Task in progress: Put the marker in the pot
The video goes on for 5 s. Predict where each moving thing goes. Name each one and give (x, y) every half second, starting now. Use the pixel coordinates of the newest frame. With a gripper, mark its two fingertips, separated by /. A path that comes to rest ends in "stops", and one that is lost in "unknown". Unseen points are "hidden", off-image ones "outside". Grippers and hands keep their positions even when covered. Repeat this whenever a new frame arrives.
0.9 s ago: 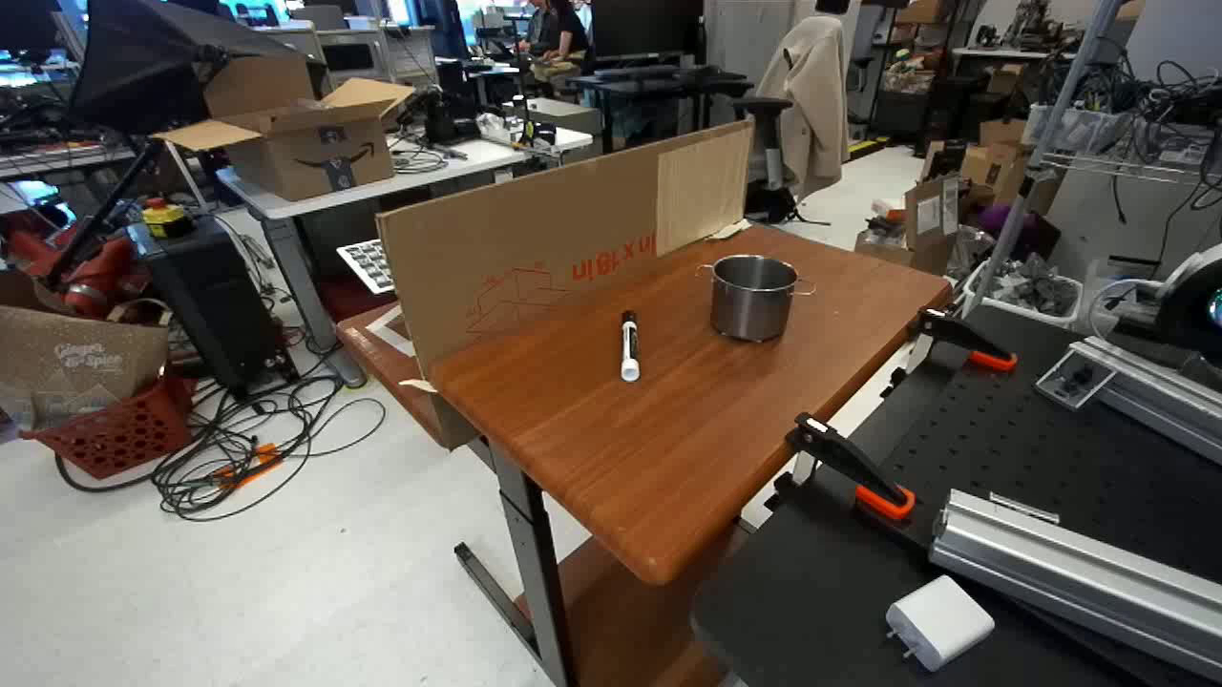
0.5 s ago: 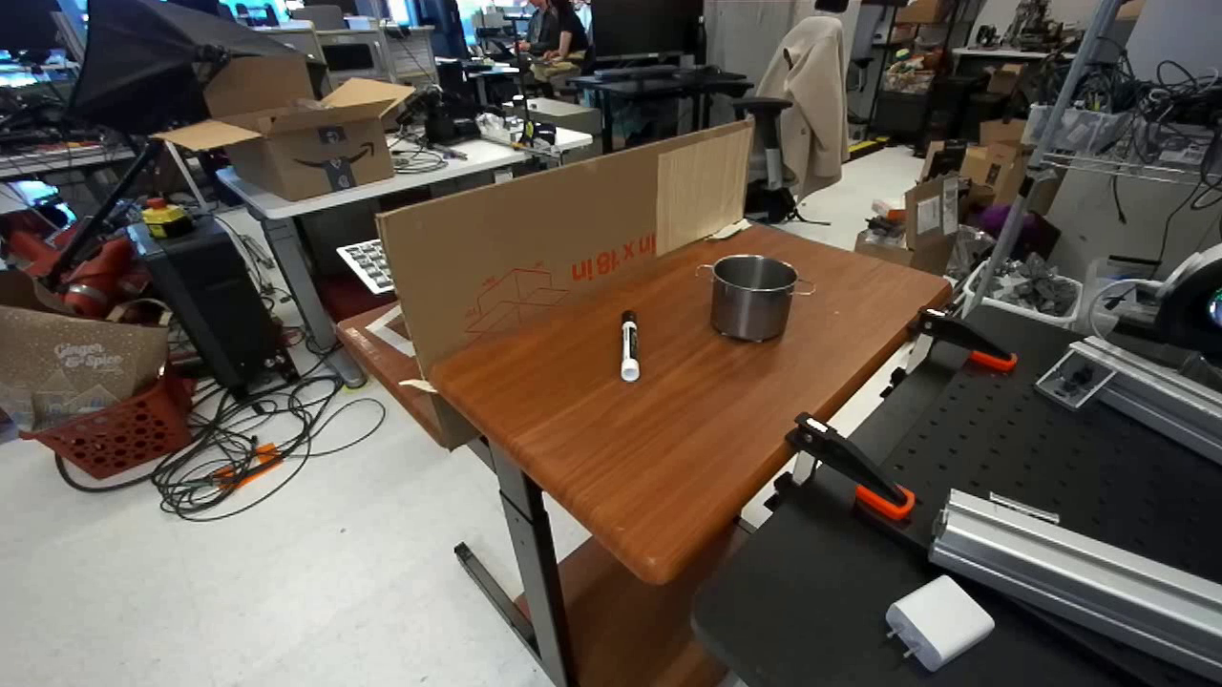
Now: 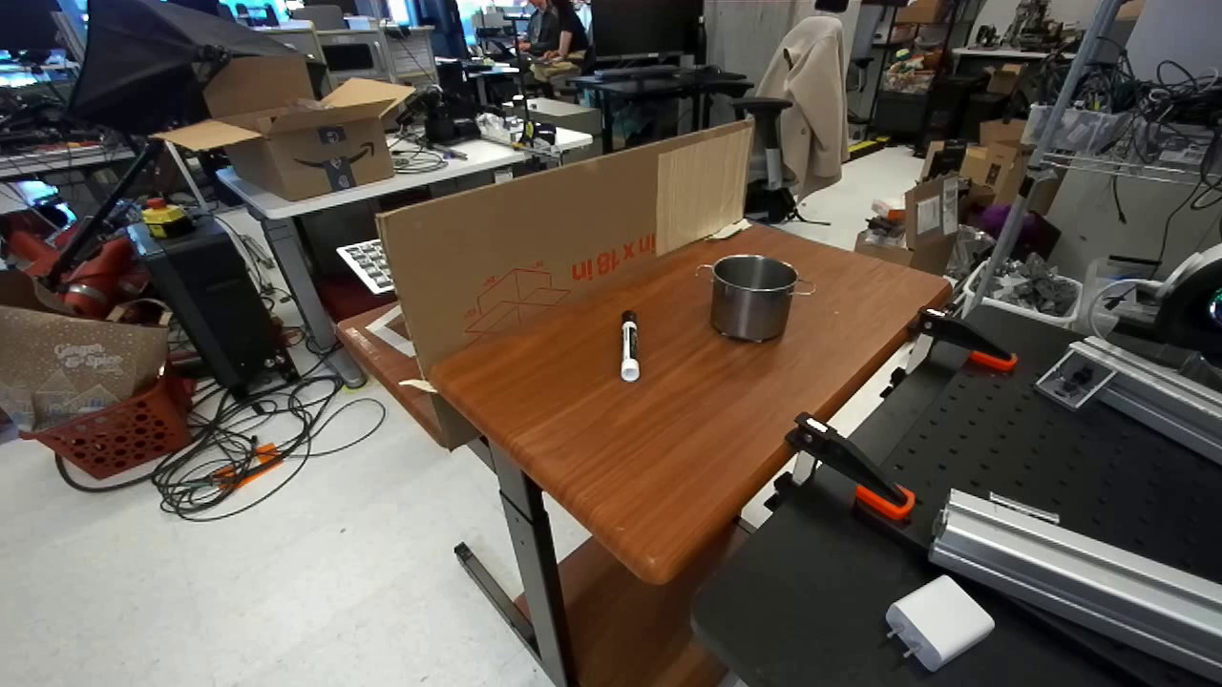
black and white marker: (630, 345) (630, 345) (630, 345) (630, 345) (630, 345) (630, 345) (630, 345) (630, 345) (624, 345) (611, 339) (598, 286)
gripper: (893, 1)/(836, 7) (892, 8)/(834, 14) (839, 83)/(755, 83) (747, 156)/(649, 142) (688, 213)/(595, 197) (685, 258)/(602, 248) (662, 297)/(585, 291) (657, 324)/(584, 320) (641, 328)/(598, 326) (627, 329)/(612, 329) (601, 275)/(585, 274)

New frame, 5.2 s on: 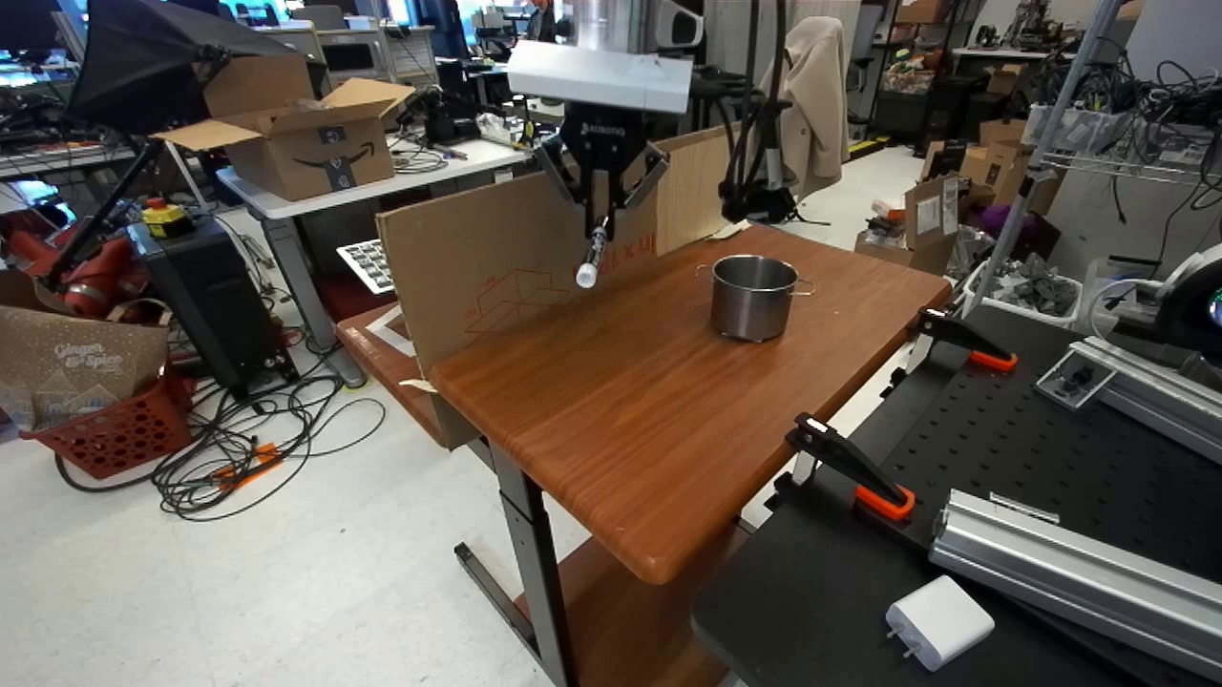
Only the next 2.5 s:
black and white marker: (594, 250) (691, 217) (747, 210) (754, 227) (755, 254) (753, 275)
gripper: (609, 236)/(593, 235) (703, 197)/(687, 196) (753, 185)/(737, 186) (759, 204)/(743, 205) (758, 231)/(742, 233) (765, 230)/(720, 237)

